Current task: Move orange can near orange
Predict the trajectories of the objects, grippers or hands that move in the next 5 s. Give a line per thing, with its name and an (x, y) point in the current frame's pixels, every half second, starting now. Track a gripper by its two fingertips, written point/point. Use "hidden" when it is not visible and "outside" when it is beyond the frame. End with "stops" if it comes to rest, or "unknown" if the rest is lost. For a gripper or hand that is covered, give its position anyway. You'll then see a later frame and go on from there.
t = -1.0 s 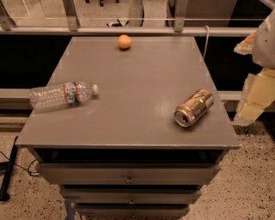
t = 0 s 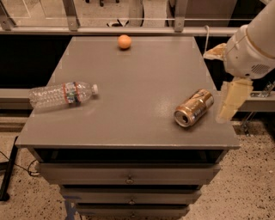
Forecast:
orange soda can: (194, 108) (194, 108) (194, 108) (192, 106) (191, 102) (194, 96) (199, 84) (204, 80) (208, 76) (197, 66) (183, 56)
robot gripper: (204, 56)/(220, 121) (190, 65)/(216, 122) (186, 73)/(214, 126) (186, 83)/(203, 119) (189, 87)/(199, 111) (193, 84)/(200, 104) (199, 75)/(202, 92) (203, 72)/(205, 89) (208, 69)/(208, 85) (197, 60)/(197, 75) (184, 51)/(183, 65)

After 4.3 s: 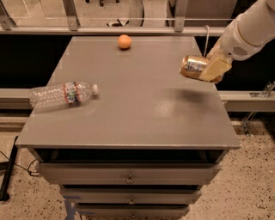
orange soda can: (202, 69) (188, 60) (174, 50) (163, 43) (157, 43) (152, 44) (149, 45) (146, 46) (146, 45) (146, 47) (146, 47)
robot gripper: (202, 63)/(201, 79) (188, 54)/(188, 68) (175, 45)/(174, 58) (163, 39)/(163, 51) (157, 39)/(157, 51) (153, 39)/(153, 51) (149, 40)/(150, 52) (147, 41)/(147, 53) (147, 40)/(147, 52) (148, 34)/(148, 60) (151, 32)/(150, 63)

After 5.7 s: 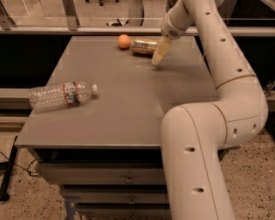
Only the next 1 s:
robot gripper: (157, 31)/(154, 64) (172, 27)/(166, 61) (192, 27)/(180, 55)

